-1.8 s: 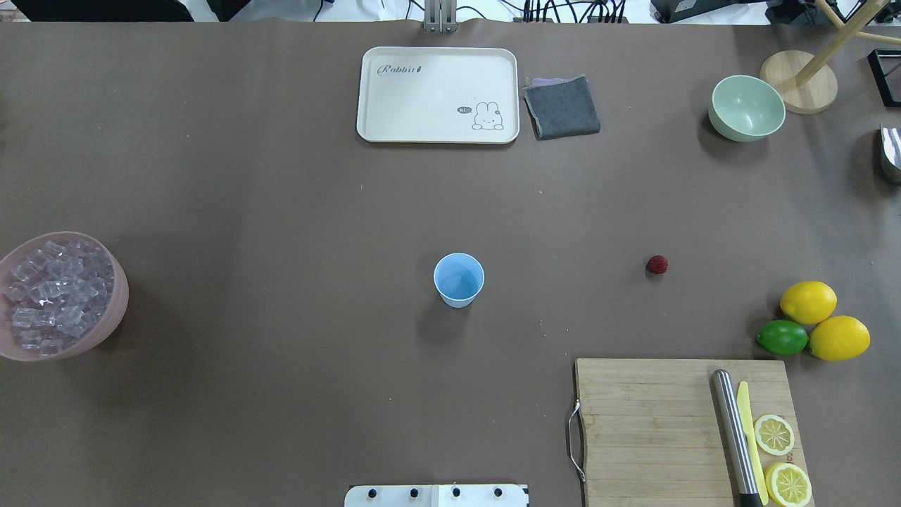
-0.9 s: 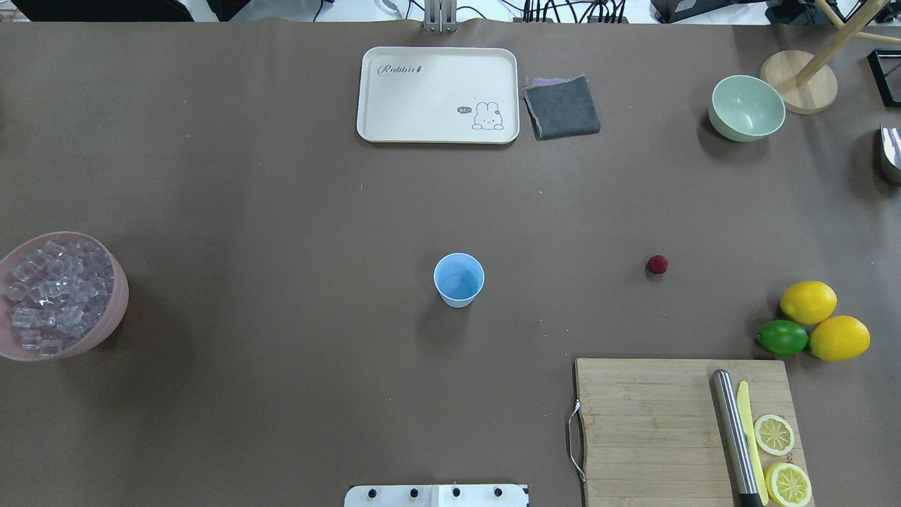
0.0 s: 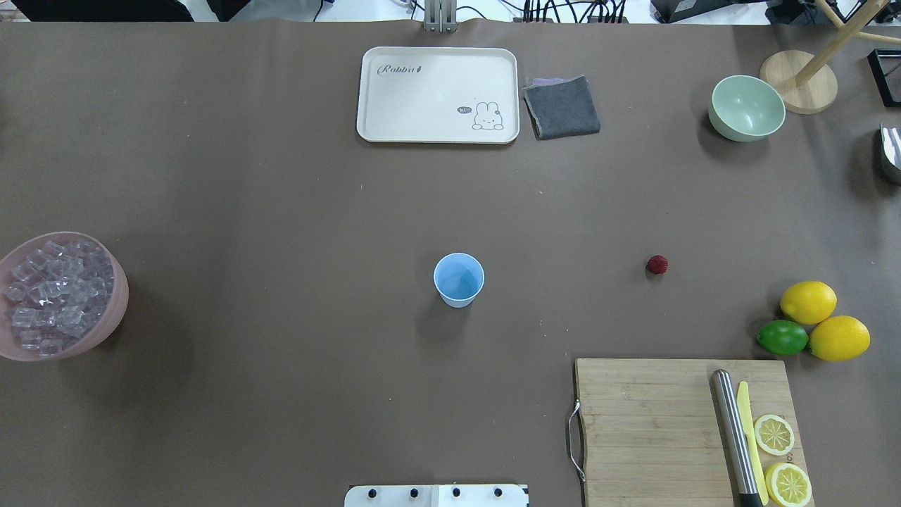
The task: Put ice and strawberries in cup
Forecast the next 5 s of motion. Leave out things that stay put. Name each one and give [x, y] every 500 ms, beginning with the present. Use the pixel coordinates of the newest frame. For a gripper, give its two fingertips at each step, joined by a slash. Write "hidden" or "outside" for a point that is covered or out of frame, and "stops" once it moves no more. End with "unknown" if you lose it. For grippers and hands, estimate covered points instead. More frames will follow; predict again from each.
robot's left gripper: outside outside outside outside outside/[3, 199] [17, 225]/[47, 264] outside/[18, 313] [6, 283]/[24, 320] [12, 284]/[26, 315] [16, 286]/[28, 316] [21, 287]/[32, 313]

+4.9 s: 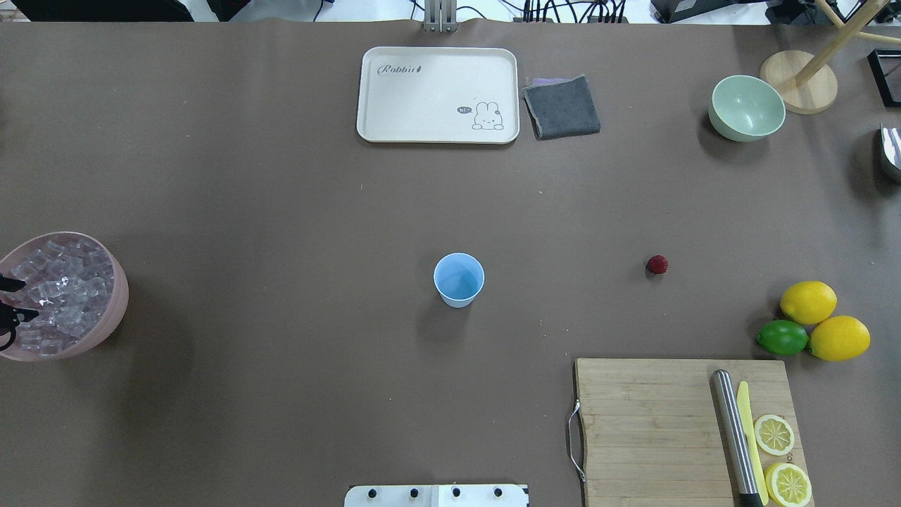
clear ice cube: [25, 308] [25, 308] [25, 308] [26, 310] [29, 312] [62, 292] [146, 261] [258, 257] [348, 253] [438, 249] [460, 255]
robot's left gripper: [20, 287]/[31, 314] [20, 290]/[31, 314] [20, 295]/[31, 321] [22, 300]/[32, 323] [25, 312]/[29, 323] [52, 288]/[57, 298] [139, 244]/[148, 249] [267, 249]/[278, 249] [367, 265]/[381, 263] [427, 264]/[441, 263] [437, 264]/[451, 263]

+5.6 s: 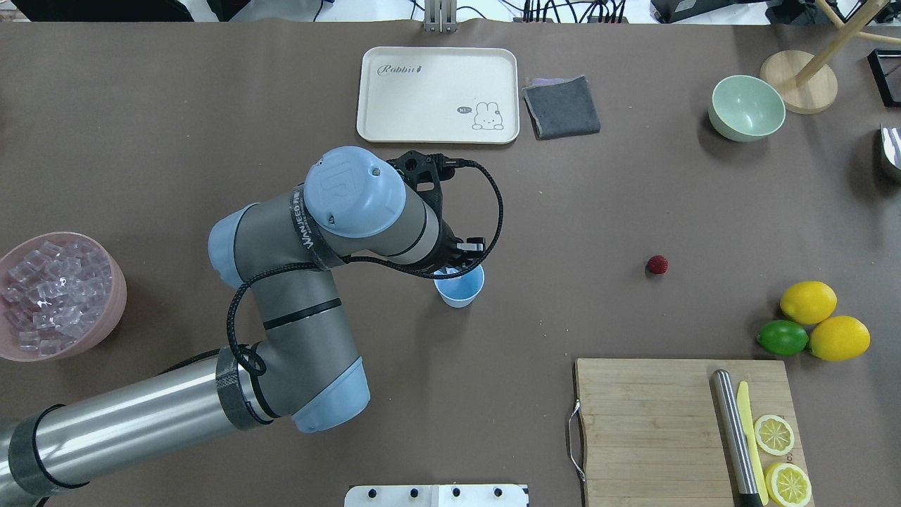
robot's left gripper: [448, 267]/[461, 266] [430, 265]/[471, 263] [338, 246]/[394, 252] [238, 227]/[291, 244] [155, 206]/[206, 233] [53, 197]/[105, 223] [1, 231]/[53, 244] outside/[45, 258] [21, 265]/[69, 262] [28, 277]/[70, 276] [31, 283]/[68, 282]

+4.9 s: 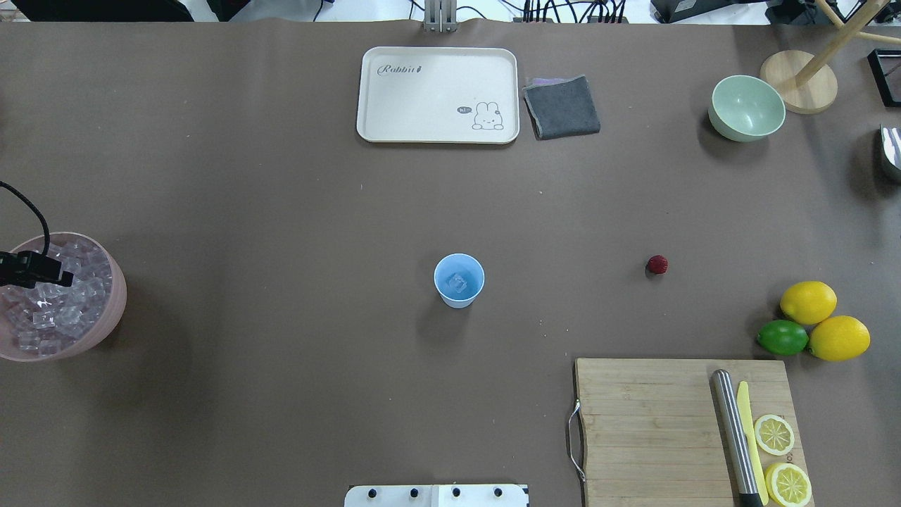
clear ice cube: [61, 290] [61, 290] [61, 290] [62, 290] [72, 287] [153, 263] [278, 255] [412, 264] [495, 257] [498, 257] [484, 268]
robot's left gripper: [32, 281]/[69, 280] [27, 291]/[60, 290] [38, 294]/[63, 293] [48, 295]/[62, 294] [59, 292]/[70, 292] [130, 267]/[140, 265] [282, 257]/[294, 255] [409, 293]/[422, 291] [467, 277]/[481, 275] [470, 269]/[484, 269] [447, 268]/[460, 268]

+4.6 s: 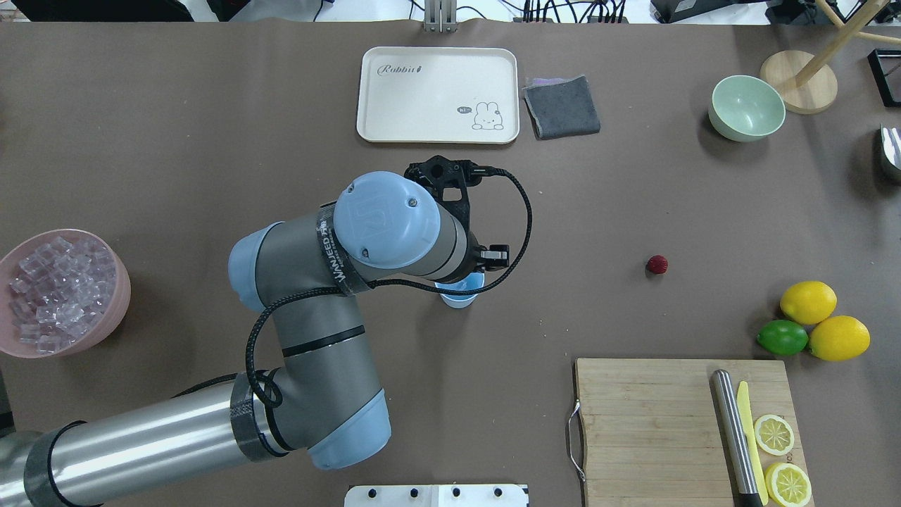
clear ice cube: [497, 258] [480, 271] [464, 284] stops
robot's left gripper: [466, 267]/[480, 267] [446, 269]/[459, 269] [437, 269]/[471, 269] [395, 242]/[452, 244] [295, 205]/[349, 215] [186, 193]/[237, 214] [77, 204]/[128, 222] outside/[44, 246] outside/[38, 251] [33, 277]/[78, 265] [38, 295]/[82, 284]

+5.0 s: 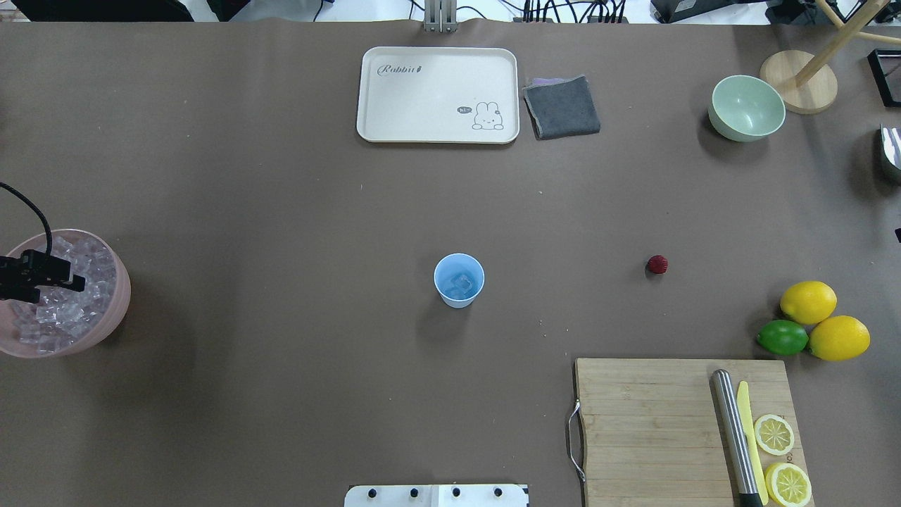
clear ice cube: [72, 314] [72, 314] [72, 314] [72, 314] [72, 314] [72, 314] [74, 313] [160, 269] [245, 226] [369, 242] [426, 249]
robot's left gripper: [38, 295]/[81, 285] [45, 302]/[83, 293] [48, 306]/[85, 298] [53, 312]/[87, 305] [56, 314]/[80, 310] [57, 315]/[76, 311] [63, 313]/[77, 310] [101, 273]/[115, 267] [244, 221]/[259, 214] [364, 247]/[381, 241] [425, 249]/[441, 243]
robot's right gripper: [897, 238]/outside [896, 238]/outside [896, 237]/outside [896, 236]/outside [896, 235]/outside [896, 236]/outside [896, 236]/outside [896, 237]/outside [896, 237]/outside [891, 236]/outside [879, 228]/outside

